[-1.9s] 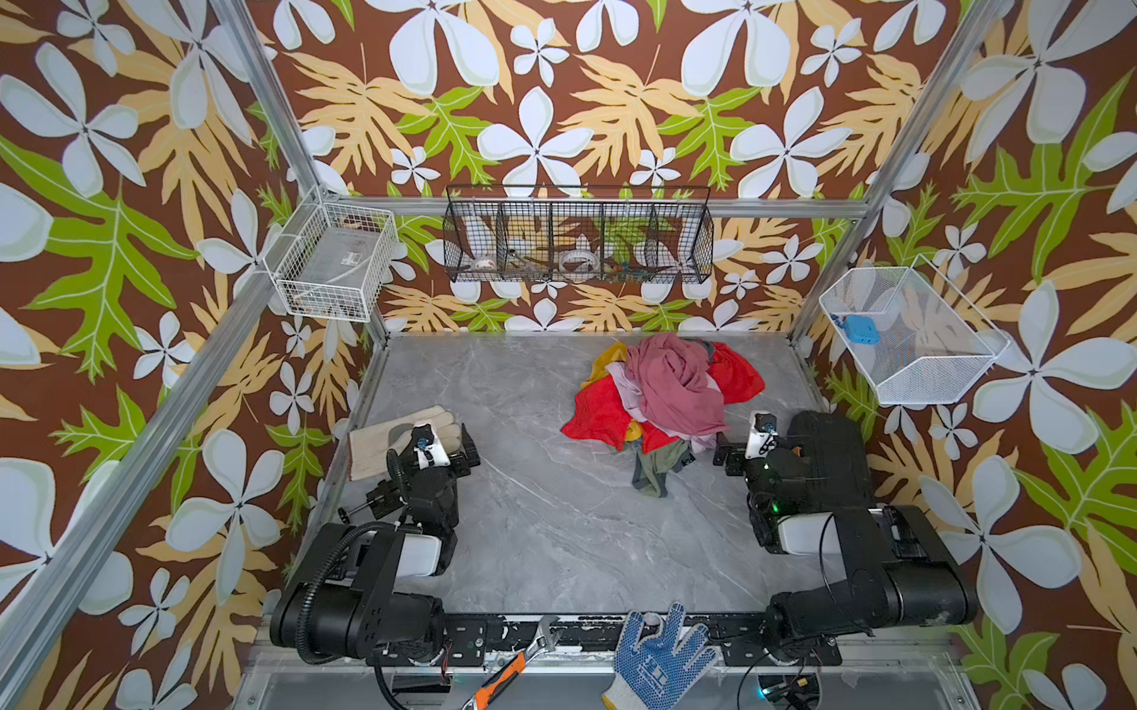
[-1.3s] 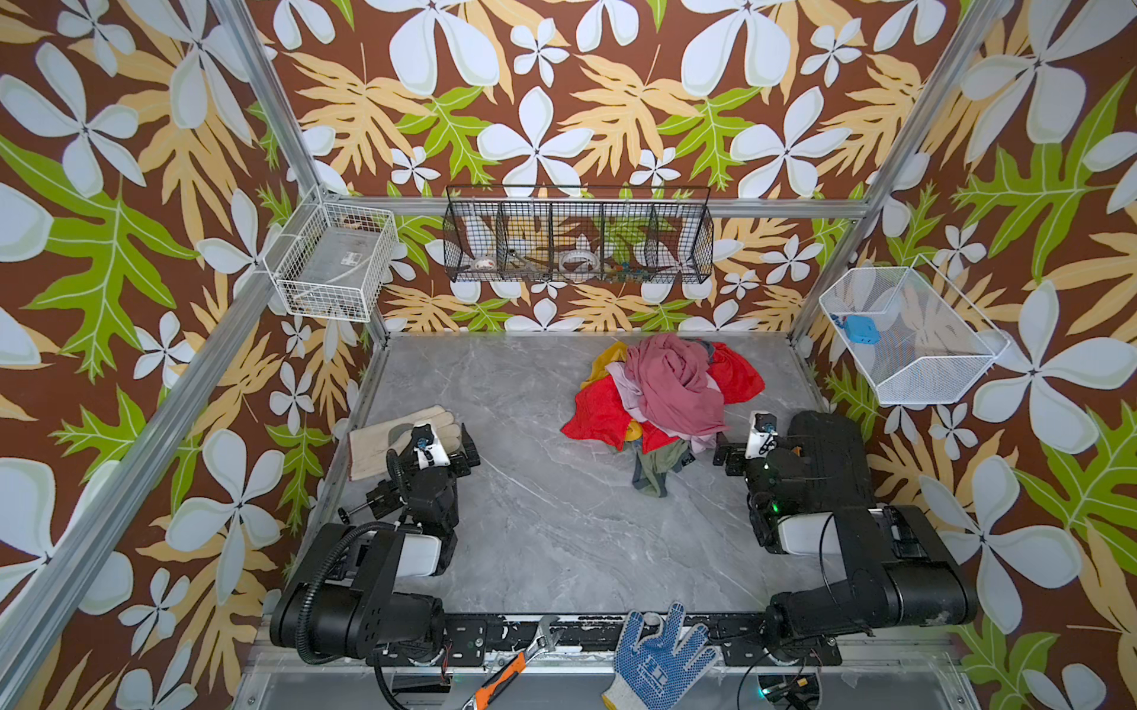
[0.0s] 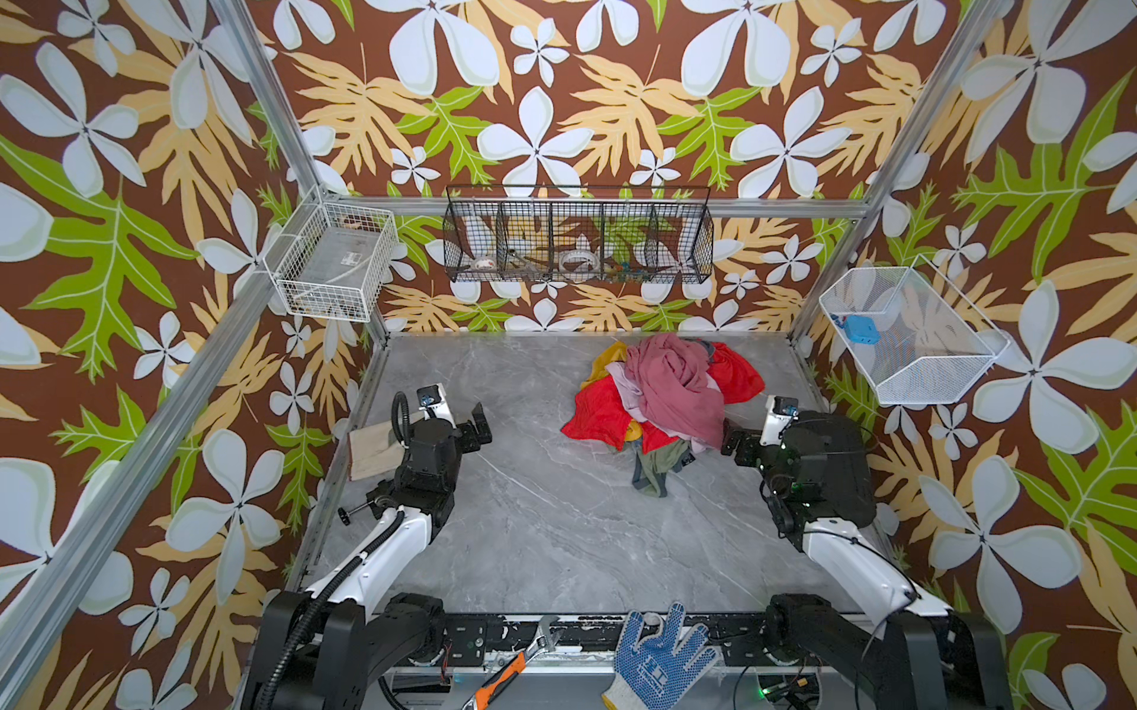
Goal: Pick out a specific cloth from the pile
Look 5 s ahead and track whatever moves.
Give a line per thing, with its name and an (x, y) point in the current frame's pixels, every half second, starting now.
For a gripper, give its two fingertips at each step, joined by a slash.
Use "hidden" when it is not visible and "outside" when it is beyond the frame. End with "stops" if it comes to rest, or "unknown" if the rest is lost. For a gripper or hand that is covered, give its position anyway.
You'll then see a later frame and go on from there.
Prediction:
robot's left gripper: (433, 415)/(479, 405) (443, 429)/(487, 419) (447, 430)/(490, 420) (444, 433)/(487, 423) (445, 433)/(488, 423) (463, 427)/(506, 421) (480, 422)/(521, 418) (579, 453)/(614, 467) (634, 458)/(668, 470) (662, 458)/(664, 459) (663, 464)/(665, 465)
robot's right gripper: (726, 421)/(770, 426) (706, 475)/(733, 486) (653, 484)/(680, 487) (653, 486)/(666, 485) (662, 471)/(663, 471) (664, 445)/(665, 445) (664, 425)/(665, 425) (659, 426)/(659, 426) (659, 423)/(660, 423) (662, 426)/(671, 424) (680, 427)/(702, 428)

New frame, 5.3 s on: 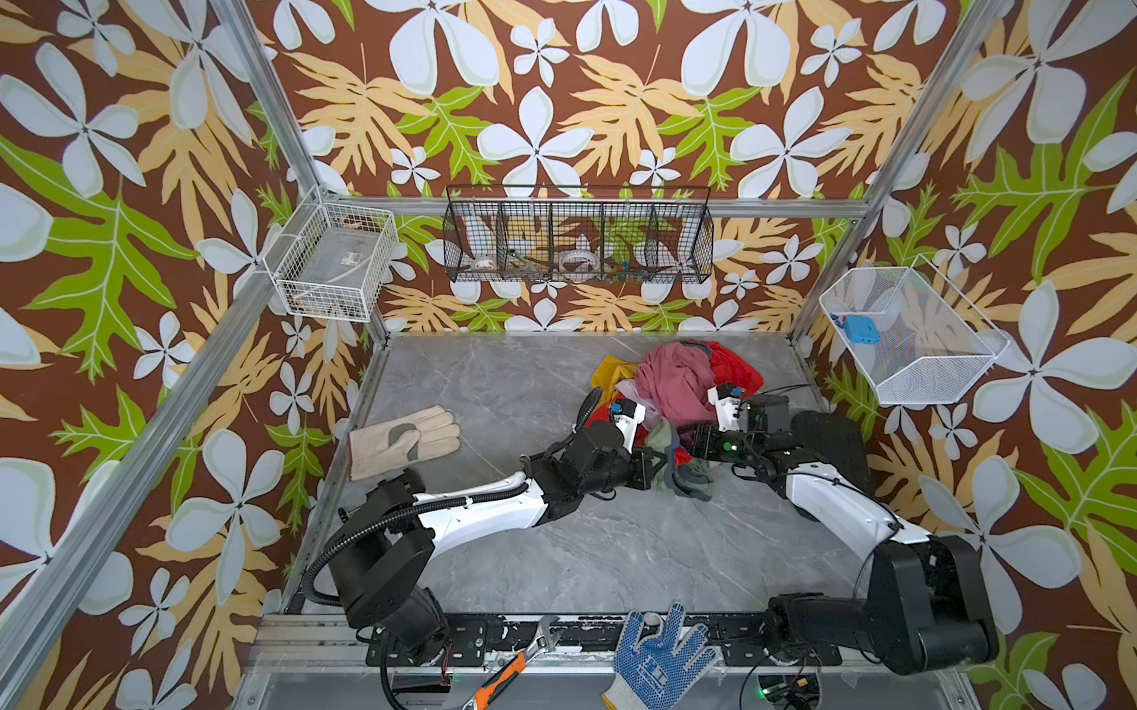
green cloth: (675, 460) (678, 456) (680, 452) (677, 447) (648, 438) (620, 430) (555, 442) (501, 448) (482, 459) (484, 468) (482, 475)
robot's left gripper: (666, 458)/(668, 459) (684, 449)/(687, 449) (694, 431)/(696, 432) (697, 415)/(699, 416) (676, 376)/(679, 377) (623, 315)/(626, 316) (567, 281)/(571, 282) (468, 261)/(473, 261) (468, 292)/(473, 292) (483, 287)/(487, 286) (485, 328)/(488, 327)
robot's right gripper: (675, 434)/(691, 437) (671, 451)/(686, 454) (677, 444)/(691, 447) (680, 440)/(694, 445) (680, 439)/(696, 444) (682, 439)/(699, 444) (683, 439)/(701, 445) (686, 438)/(704, 444) (689, 436)/(708, 442) (695, 435)/(716, 440) (699, 435)/(720, 439)

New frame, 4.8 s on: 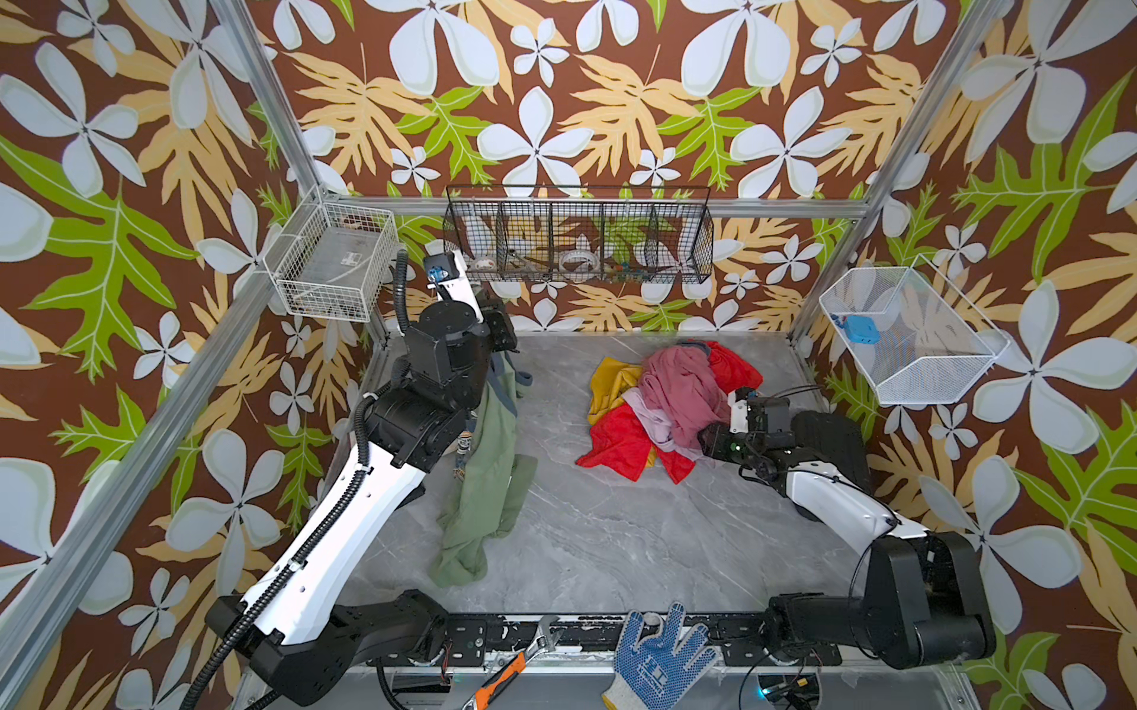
green cloth: (483, 469) (480, 485) (478, 499) stops
robot's left gripper: (484, 293)/(488, 293) (478, 376)/(481, 375) (470, 440)/(472, 439) (471, 490)/(473, 488) (482, 514)/(506, 497) (483, 542)/(522, 512) (476, 541)/(520, 510) (458, 526)/(505, 492) (454, 513)/(501, 486) (469, 501)/(516, 488) (480, 512)/(523, 509)

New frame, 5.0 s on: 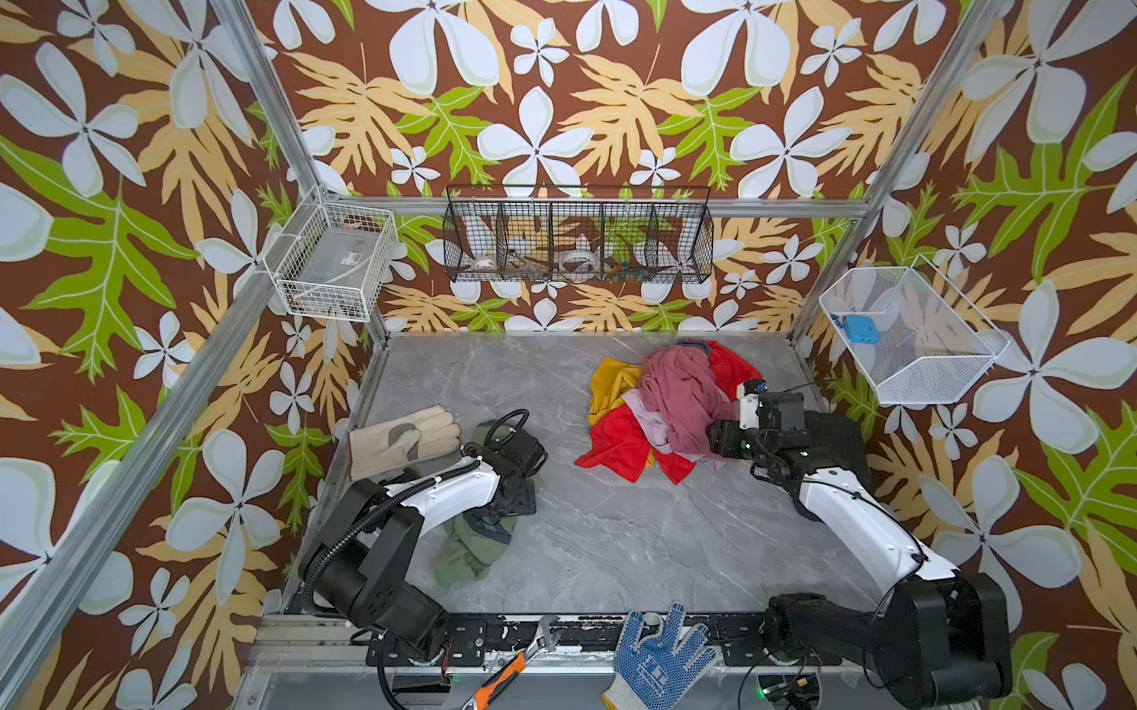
green cloth: (480, 501) (489, 496) (507, 461) (502, 403) (498, 387) (497, 383) (503, 405) stops
robot's left gripper: (480, 512)/(523, 509) (497, 503)/(500, 503) (511, 463)/(516, 462) (499, 401)/(505, 399) (493, 360)/(499, 359) (494, 389)/(499, 387) (501, 412)/(506, 410) (504, 410)/(510, 407) (499, 409)/(521, 400) (488, 415)/(522, 398) (497, 410)/(532, 390)
robot's right gripper: (707, 429)/(735, 433) (711, 414)/(739, 418) (714, 400)/(742, 407) (716, 392)/(743, 399) (713, 388)/(741, 395) (713, 388)/(742, 396) (708, 387)/(738, 394) (714, 392)/(745, 400) (718, 401)/(752, 406) (728, 410)/(764, 414) (726, 419)/(762, 419)

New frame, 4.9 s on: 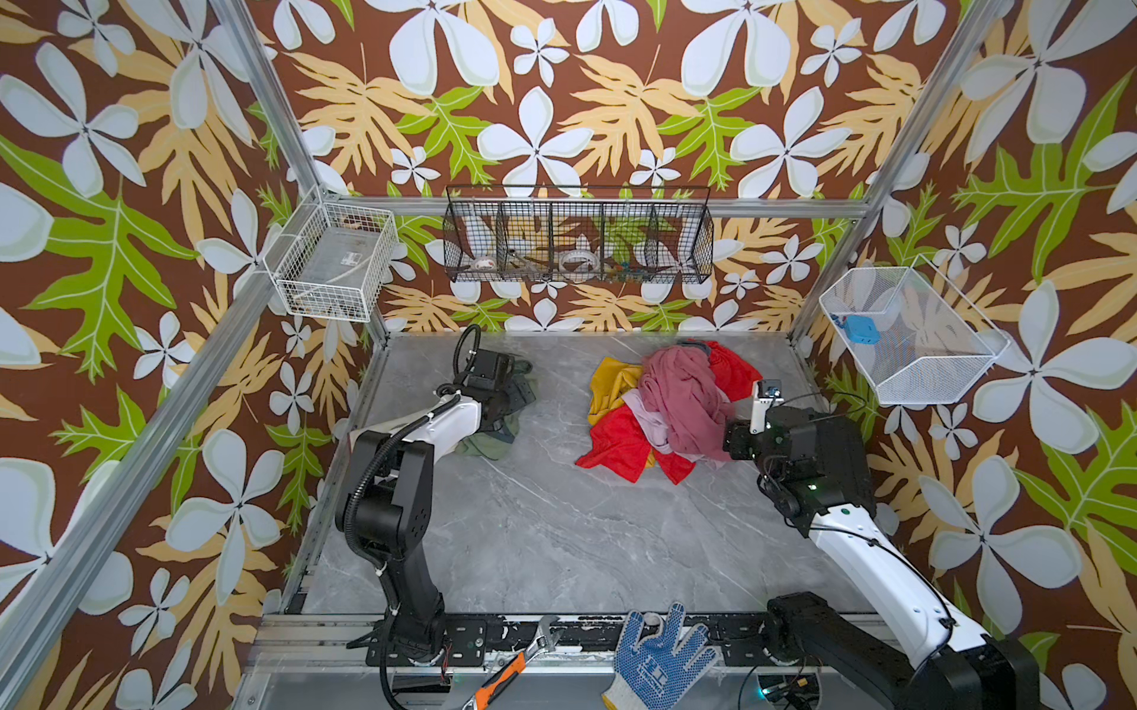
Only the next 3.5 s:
robot's left gripper: (493, 412)/(529, 391) (494, 410)/(530, 389) (486, 409)/(525, 389) (467, 413)/(507, 391) (435, 419)/(482, 402) (407, 450)/(454, 436) (409, 442)/(455, 428) (410, 440)/(456, 427)
robot's right gripper: (727, 418)/(764, 419) (726, 426)/(766, 425) (753, 438)/(795, 444) (740, 439)/(777, 444) (723, 432)/(763, 433) stops

